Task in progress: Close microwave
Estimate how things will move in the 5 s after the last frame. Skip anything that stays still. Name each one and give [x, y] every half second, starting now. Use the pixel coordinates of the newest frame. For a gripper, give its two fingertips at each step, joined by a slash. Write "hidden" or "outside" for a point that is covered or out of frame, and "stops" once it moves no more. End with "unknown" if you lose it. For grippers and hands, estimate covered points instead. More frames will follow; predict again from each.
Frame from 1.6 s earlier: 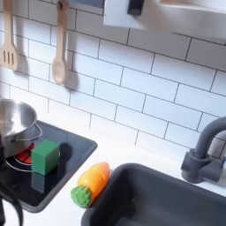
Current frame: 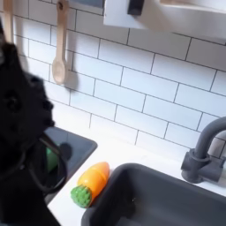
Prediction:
white microwave door: [168, 16] [168, 16] [168, 16] [168, 16] [168, 16] [168, 16] [168, 16] [169, 15] [171, 12] [172, 10] [173, 9]
gripper: outside [14, 209]/outside [42, 188]/[82, 215] [63, 176]/[103, 201] [78, 162]/[117, 186] [98, 146]/[138, 167] [113, 135]/[152, 153] [120, 122]/[158, 138] [118, 102]/[155, 115] [120, 88]/[156, 99] [118, 81]/[153, 90]

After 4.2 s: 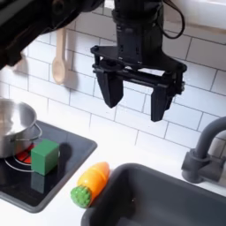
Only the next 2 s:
gripper: [120, 96]/[156, 108] [119, 85]/[154, 94] [118, 79]/[152, 88] [121, 76]/[155, 85] [122, 74]/[156, 83]

